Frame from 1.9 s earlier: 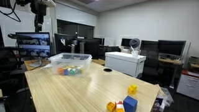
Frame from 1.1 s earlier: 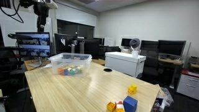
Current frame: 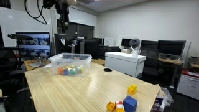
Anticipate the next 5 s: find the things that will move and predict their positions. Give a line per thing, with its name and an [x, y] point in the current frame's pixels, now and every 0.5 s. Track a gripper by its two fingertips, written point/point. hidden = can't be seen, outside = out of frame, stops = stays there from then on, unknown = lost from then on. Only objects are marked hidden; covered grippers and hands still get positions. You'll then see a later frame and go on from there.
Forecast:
gripper: [66, 30]/[63, 33] [73, 30]/[69, 33] [75, 29]/[72, 33] [89, 34]/[85, 38] [100, 46]/[94, 49] [103, 52]/[98, 54] [103, 52]/[98, 54] [103, 52]/[98, 54] [102, 54]/[98, 55] [109, 59]/[105, 57] [119, 66]/[115, 63]

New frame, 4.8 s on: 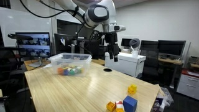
yellow toy brick stack: [132, 89] [132, 89] [132, 89] [132, 89] [132, 89] [132, 89] [133, 89] [132, 89] [133, 84] [128, 64] [112, 51]
gripper: [116, 62]/[112, 59] [123, 73]/[118, 70] [129, 83]/[123, 78] [131, 85]/[125, 80] [135, 86]/[128, 81] [134, 87]/[128, 82] [139, 91]/[132, 86] [137, 92]/[132, 87] [134, 89]/[132, 86] [133, 65]/[131, 64] [113, 50]/[111, 49]

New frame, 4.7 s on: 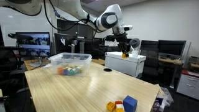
yellow toy brick stack: [125, 55] [105, 48] [87, 49] [77, 51] [76, 57] [81, 73] stops
gripper: [127, 57]/[125, 56] [107, 49]/[104, 48] [89, 52]/[86, 50] [79, 53]/[76, 52] [78, 54]/[73, 52] [82, 52]/[74, 49] [96, 52]/[89, 49] [109, 57]/[102, 54] [122, 62]/[115, 59] [121, 62]/[114, 59] [127, 67]/[120, 64]

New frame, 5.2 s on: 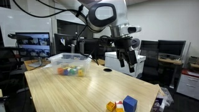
large blue cube: [130, 104] [130, 104] [130, 104] [130, 104] [130, 104] [132, 103] [135, 104] [133, 82] [116, 72] [98, 63] [80, 54]
gripper: [132, 72]/[123, 67] [136, 87]/[126, 79] [136, 103]/[125, 92] [130, 111]/[119, 99] [130, 109]/[120, 98] [135, 108]/[124, 97] [136, 108]/[128, 101] [135, 87]/[127, 82] [114, 60]/[108, 57] [93, 56]/[86, 53] [81, 56]/[75, 53]

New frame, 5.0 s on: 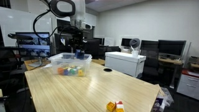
large blue cube: [80, 54] [77, 53] [79, 67] [80, 68] stops
small yellow-orange toy brick: [120, 110] [120, 110] [120, 110] [120, 110] [120, 110] [120, 110] [120, 110] [120, 110] [120, 110] [120, 110] [116, 111]
gripper: [81, 56]/[75, 53] [78, 54]/[72, 53] [81, 52]/[73, 50] [98, 54]/[90, 52] [115, 68]/[106, 65] [121, 87]/[111, 81] [126, 98]/[115, 91] [130, 106]/[118, 98] [127, 109]/[116, 100] outside/[115, 103] outside/[117, 107]

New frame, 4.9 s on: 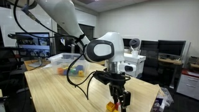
red and white toy brick: [120, 107] [120, 105] [117, 82] [103, 59] [85, 52] [75, 52] [73, 54] [71, 61] [69, 71] stops
gripper: outside/[117, 107] [123, 111]/[118, 107] [122, 86]/[117, 83] [106, 58]/[101, 58] [85, 53]/[81, 52] [74, 53]/[70, 52] [73, 54]/[68, 53] [76, 55]/[70, 54] [84, 48]/[77, 46] [104, 52]/[96, 51] [116, 62]/[107, 60]

